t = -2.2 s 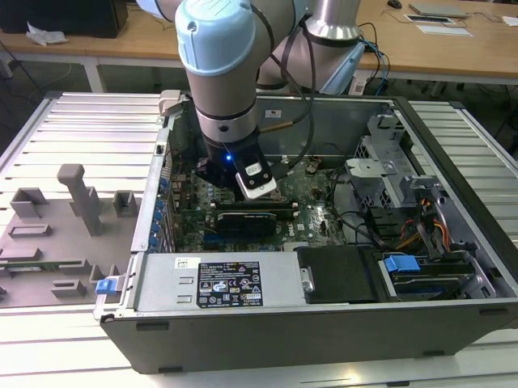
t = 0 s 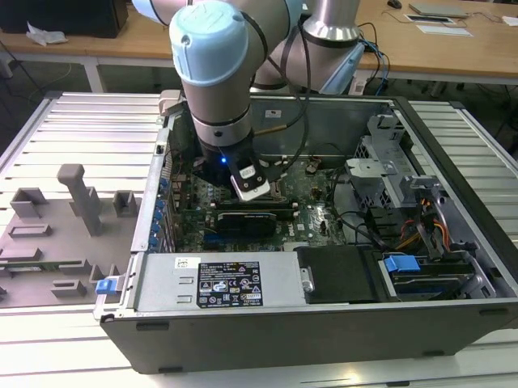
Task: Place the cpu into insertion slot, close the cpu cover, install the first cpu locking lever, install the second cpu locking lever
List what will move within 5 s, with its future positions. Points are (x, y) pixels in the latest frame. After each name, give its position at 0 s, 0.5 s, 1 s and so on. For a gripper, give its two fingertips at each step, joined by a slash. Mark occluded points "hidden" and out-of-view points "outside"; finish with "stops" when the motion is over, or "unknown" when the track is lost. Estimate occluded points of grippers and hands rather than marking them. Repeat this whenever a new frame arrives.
gripper: (237, 196)/(237, 196) (238, 183)/(237, 183) (240, 180)/(240, 180) (243, 182)/(243, 182) (248, 188)/(248, 188) (250, 193)/(249, 193) (249, 196)/(249, 195) (248, 196)/(247, 196) (246, 198)/(246, 198) stops

